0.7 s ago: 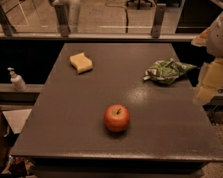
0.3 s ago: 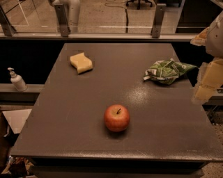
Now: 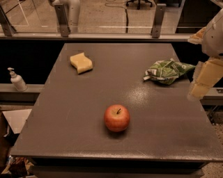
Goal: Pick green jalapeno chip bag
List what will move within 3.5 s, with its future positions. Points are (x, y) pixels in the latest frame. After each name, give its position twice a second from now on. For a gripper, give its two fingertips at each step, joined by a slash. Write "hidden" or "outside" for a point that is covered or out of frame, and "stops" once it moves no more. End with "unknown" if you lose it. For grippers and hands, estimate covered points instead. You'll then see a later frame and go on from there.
green jalapeno chip bag: (168, 71) (168, 71) (168, 71) (168, 71) (168, 71) (166, 70) (164, 68) (161, 63)
robot gripper: (191, 98)/(188, 41) (182, 90)/(183, 40) (176, 85)/(182, 43) (172, 82)/(181, 48) (168, 82)/(178, 54) (166, 81)/(171, 61) (164, 78)/(169, 63) (164, 71)/(168, 57)

